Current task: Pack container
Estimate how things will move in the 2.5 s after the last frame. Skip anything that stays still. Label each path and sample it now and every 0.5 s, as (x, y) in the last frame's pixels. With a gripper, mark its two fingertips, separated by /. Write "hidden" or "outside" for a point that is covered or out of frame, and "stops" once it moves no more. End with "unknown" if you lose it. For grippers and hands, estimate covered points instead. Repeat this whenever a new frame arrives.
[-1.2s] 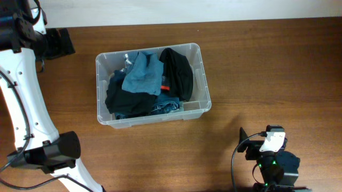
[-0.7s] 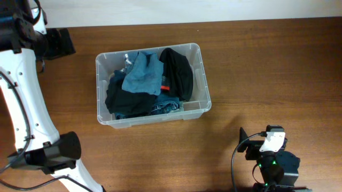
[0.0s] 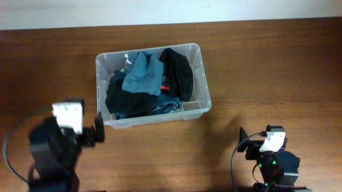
left gripper: (72, 105)/(100, 113) (91, 127)/(123, 132) (96, 127)/(126, 133) stops

